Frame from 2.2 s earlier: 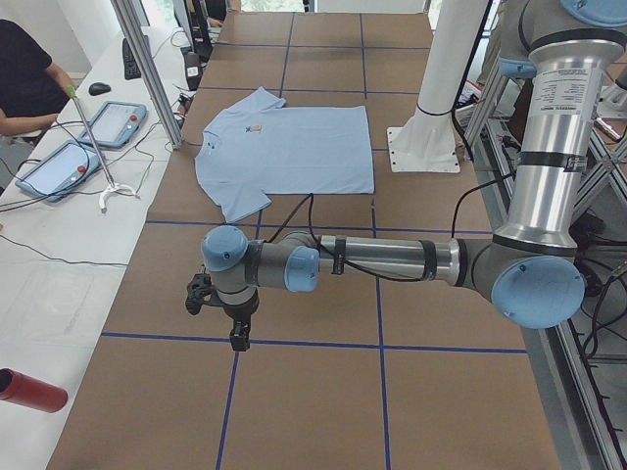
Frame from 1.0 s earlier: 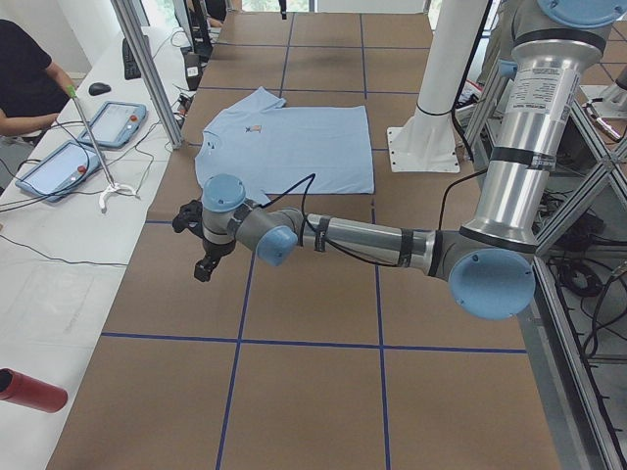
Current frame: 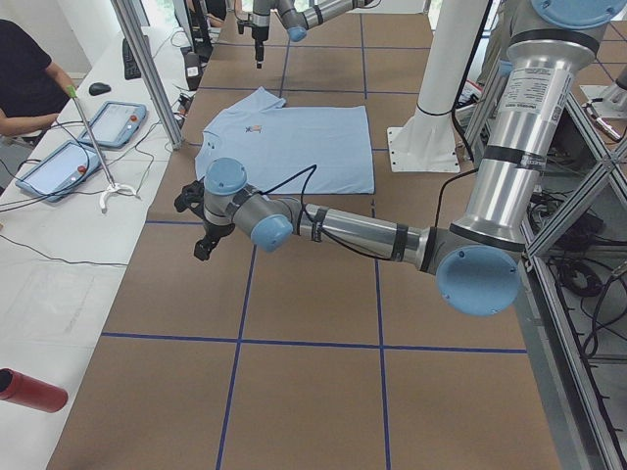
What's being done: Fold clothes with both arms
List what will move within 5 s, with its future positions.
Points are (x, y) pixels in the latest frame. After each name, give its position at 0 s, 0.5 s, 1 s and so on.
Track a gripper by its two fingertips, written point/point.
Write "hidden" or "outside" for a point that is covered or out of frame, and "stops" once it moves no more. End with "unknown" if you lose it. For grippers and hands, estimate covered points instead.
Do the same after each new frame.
robot's left gripper: (206, 256)/(227, 233) (204, 252)/(224, 229) (204, 251)/(224, 228) (204, 251)/(224, 228) (204, 250)/(224, 227) (202, 248)/(223, 225) (202, 247)/(222, 224) (201, 246)/(221, 223) (199, 242)/(219, 219) (199, 229)/(216, 206) (211, 207)/(219, 185)
robot's right gripper: (260, 69)/(259, 61) (261, 86)/(259, 77) (263, 92)/(261, 83) (262, 92)/(261, 89) (262, 92)/(261, 89) (260, 91)/(260, 90) (251, 98)/(251, 97) (235, 116)/(235, 116) (233, 126)/(233, 124) (236, 126)/(235, 113) (243, 101)/(244, 90)

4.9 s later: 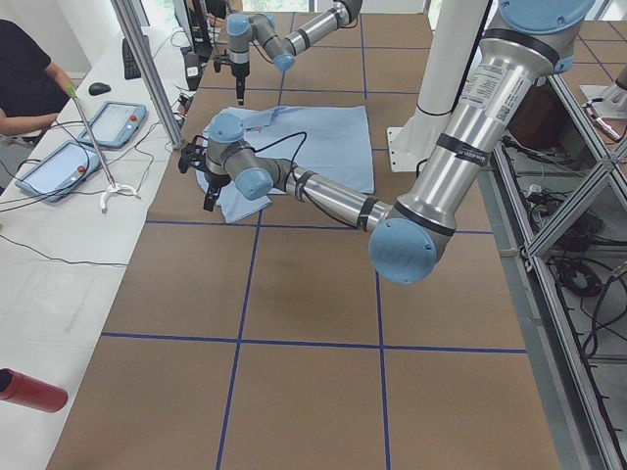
robot's left gripper: (210, 210)/(219, 187) (212, 212)/(217, 191) (218, 222)/(223, 203) (221, 224)/(226, 208) (224, 225)/(228, 212) (225, 219)/(227, 215) (227, 210)/(227, 210) (239, 177)/(239, 177) (244, 153)/(244, 153) (237, 153)/(238, 147) (248, 160)/(249, 142)
robot's right gripper: (242, 106)/(243, 94) (249, 77)/(252, 68) (254, 69)/(258, 60) (255, 70)/(259, 62) (256, 72)/(259, 63) (255, 72)/(259, 63) (256, 73)/(259, 64) (256, 74)/(260, 64) (257, 74)/(260, 65) (259, 76)/(262, 67) (269, 80)/(272, 70)

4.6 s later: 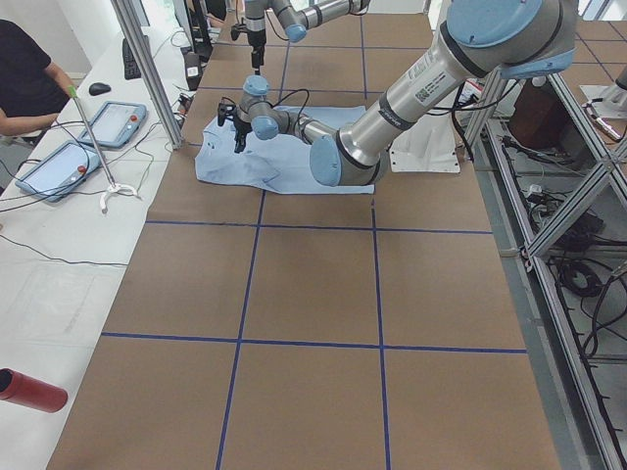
robot's left gripper: (237, 152)/(238, 143) (253, 163)/(256, 145) (272, 174)/(276, 154) (279, 170)/(283, 150) (280, 167)/(285, 147) (280, 167)/(285, 147) (281, 167)/(285, 146) (280, 167)/(285, 147) (302, 185)/(301, 164) (351, 191)/(345, 172) (366, 194)/(359, 176)
robot's right gripper: (259, 77)/(262, 67) (277, 81)/(279, 72) (313, 94)/(316, 85) (350, 108)/(351, 97) (361, 112)/(361, 101) (361, 115)/(362, 103) (362, 113)/(362, 106) (363, 110)/(363, 110) (364, 107)/(364, 107) stops

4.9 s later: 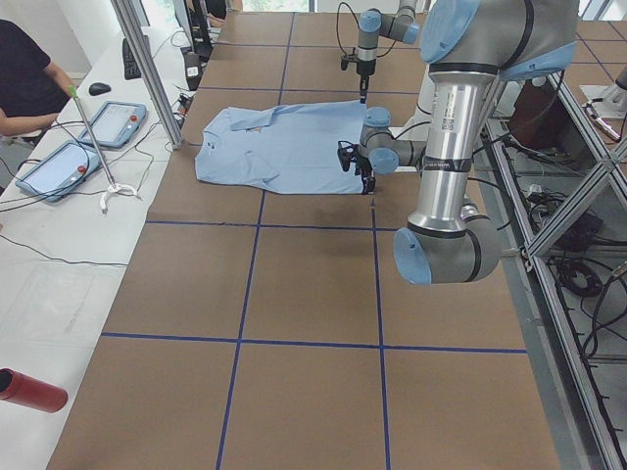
light blue t-shirt: (286, 148) (286, 148) (286, 148) (286, 148) (286, 148) (287, 147) (293, 144) (301, 143) (312, 141) (313, 142) (306, 143)
robot's left gripper: (364, 194)/(357, 176) (371, 194)/(365, 178) (371, 197)/(365, 182) (371, 197)/(366, 184) (369, 194)/(367, 187) (368, 188)/(368, 188) (372, 175)/(372, 175) (388, 154)/(388, 154) (405, 145)/(405, 145) (379, 145)/(379, 145) (342, 151)/(342, 150)
robot's right gripper: (363, 104)/(363, 104) (362, 104)/(362, 103) (362, 103)/(362, 103) (361, 103)/(361, 103) (361, 102)/(361, 102) (360, 102)/(360, 101) (364, 96)/(364, 96) (381, 80)/(381, 80) (392, 73)/(392, 73) (366, 76)/(366, 76) (327, 76)/(327, 76)

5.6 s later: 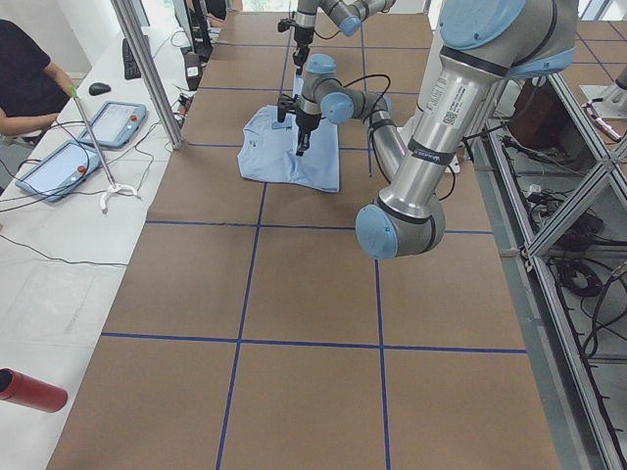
robot's left gripper: (299, 155)/(299, 155) (264, 167)/(264, 167) (253, 180)/(253, 180) (251, 180)/(251, 180) (250, 177)/(251, 177) (249, 179)/(249, 166) (249, 168)/(249, 150) stops
robot's right gripper: (299, 76)/(300, 76) (272, 88)/(272, 88) (265, 93)/(265, 93) (264, 94)/(265, 94) (263, 95)/(264, 95) (263, 97)/(268, 93) (287, 99)/(293, 94) (315, 104)/(319, 98) (320, 108)/(323, 103) (324, 106)/(324, 105) (348, 93)/(348, 93)

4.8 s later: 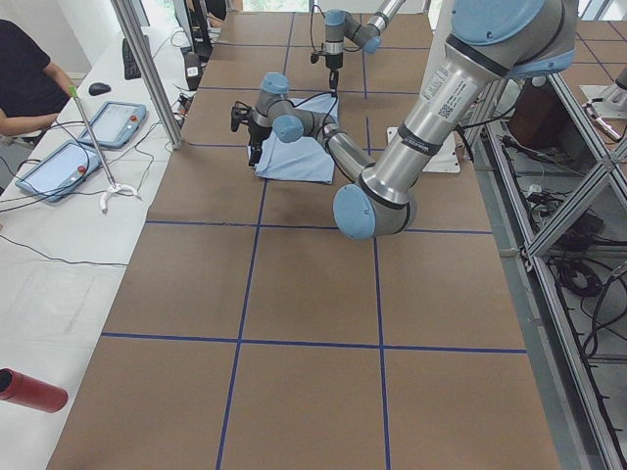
light blue t-shirt: (295, 138) (309, 132) (324, 126) (338, 120) (338, 120) (338, 120) (338, 120) (338, 120) (336, 121) (328, 124) (324, 125)
robot's left gripper: (251, 166)/(251, 147) (252, 165)/(253, 147) (253, 163)/(254, 144) (273, 164)/(272, 144) (322, 164)/(313, 147) (349, 165)/(338, 151) (354, 167)/(342, 154) (353, 169)/(343, 158) (348, 166)/(347, 164) (339, 164)/(339, 163) (311, 168)/(311, 168)
robot's right gripper: (333, 99)/(333, 99) (370, 91)/(370, 91) (393, 91)/(393, 89) (374, 90)/(375, 84) (338, 75)/(342, 73) (327, 69)/(332, 68) stops

